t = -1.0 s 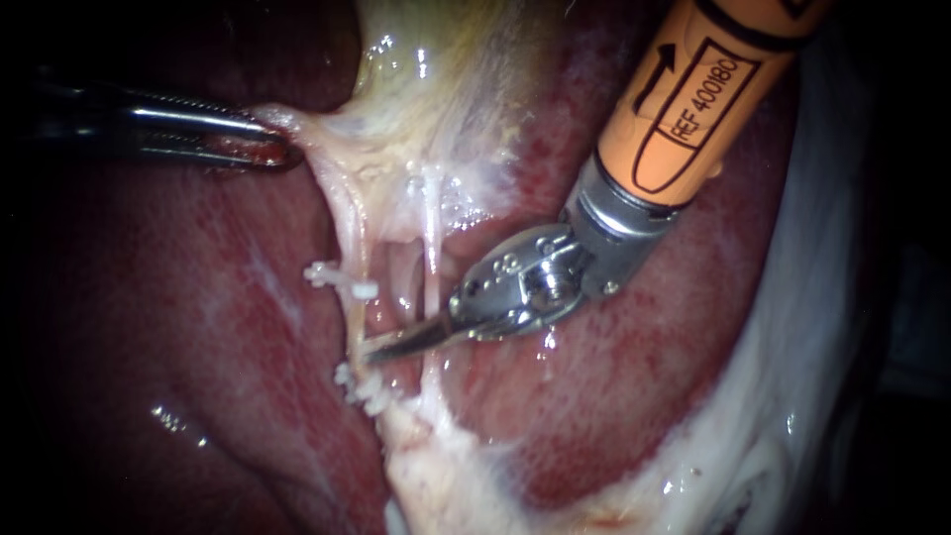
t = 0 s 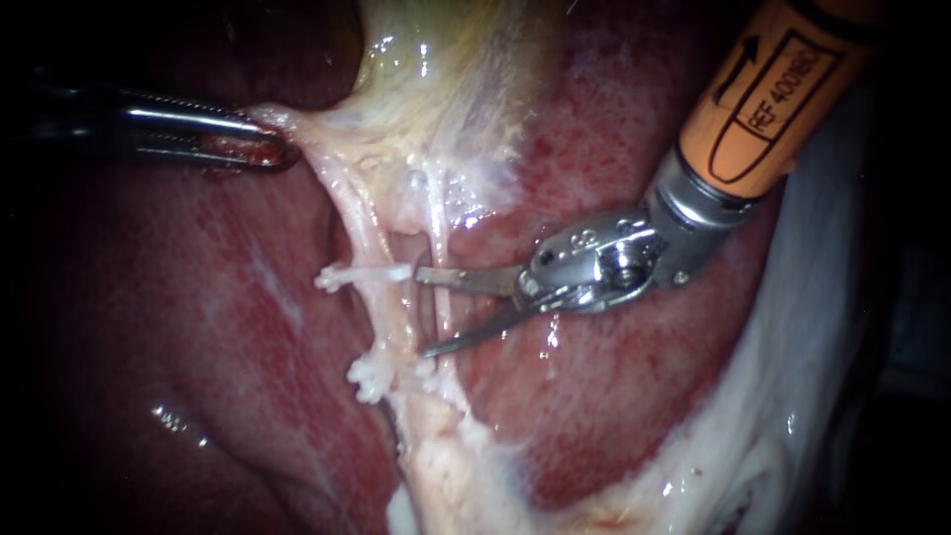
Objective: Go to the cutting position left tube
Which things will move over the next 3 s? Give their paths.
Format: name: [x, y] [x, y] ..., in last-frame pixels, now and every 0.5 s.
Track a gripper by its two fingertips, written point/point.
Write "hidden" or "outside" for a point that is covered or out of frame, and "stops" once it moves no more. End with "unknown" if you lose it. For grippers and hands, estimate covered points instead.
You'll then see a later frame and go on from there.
right gripper: [415, 273]/[422, 354] [404, 291]/[416, 361] [386, 308]/[388, 369] [371, 303]/[363, 364] [333, 303]/[325, 367] [317, 308]/[320, 373] [302, 313]/[315, 379]

